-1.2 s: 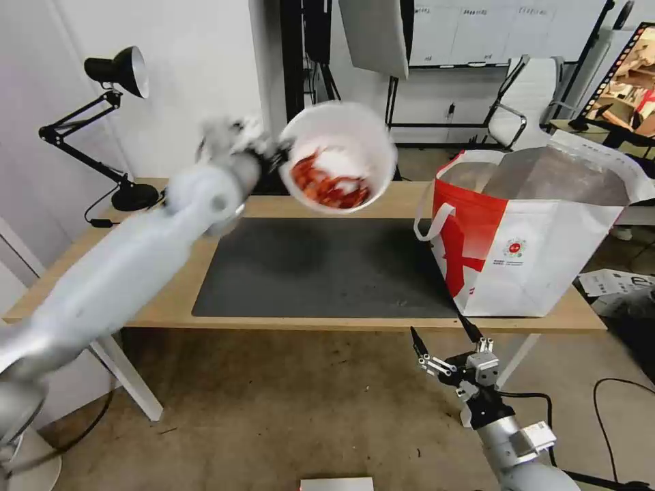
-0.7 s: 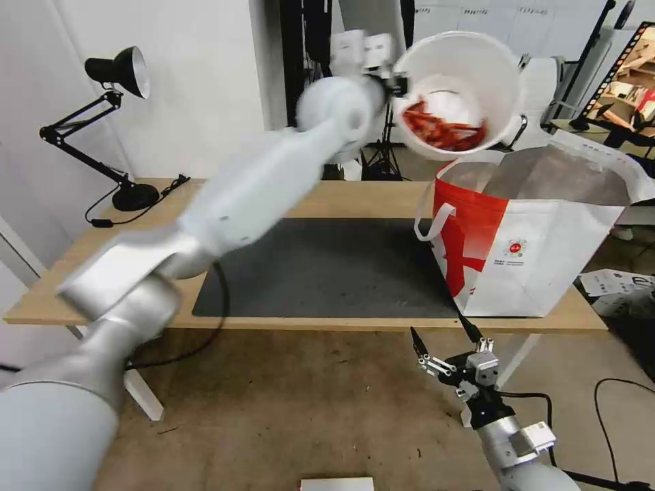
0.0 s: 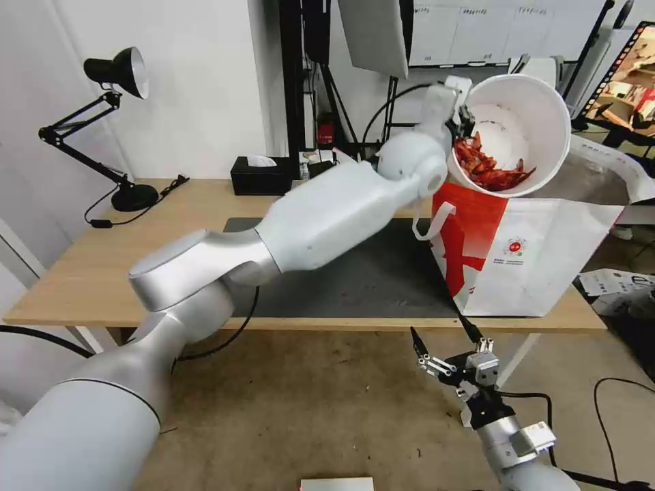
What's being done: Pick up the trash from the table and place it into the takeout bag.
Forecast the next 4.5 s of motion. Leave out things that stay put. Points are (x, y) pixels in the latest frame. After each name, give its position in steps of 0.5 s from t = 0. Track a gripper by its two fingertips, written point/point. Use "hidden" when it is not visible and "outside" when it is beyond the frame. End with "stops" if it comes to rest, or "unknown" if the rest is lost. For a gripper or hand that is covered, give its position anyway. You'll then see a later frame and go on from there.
white tub of crayfish shells: (509, 136) (521, 174) (524, 207) (503, 236) (497, 242) stops
robot's left gripper: (467, 109)/(468, 109) (483, 143)/(484, 143) (482, 171)/(484, 172) (465, 174)/(493, 182) (371, 149)/(418, 161) (228, 217)/(276, 226) (198, 298)/(250, 299) (200, 339)/(255, 338) (206, 340)/(260, 339) (206, 340)/(260, 338)

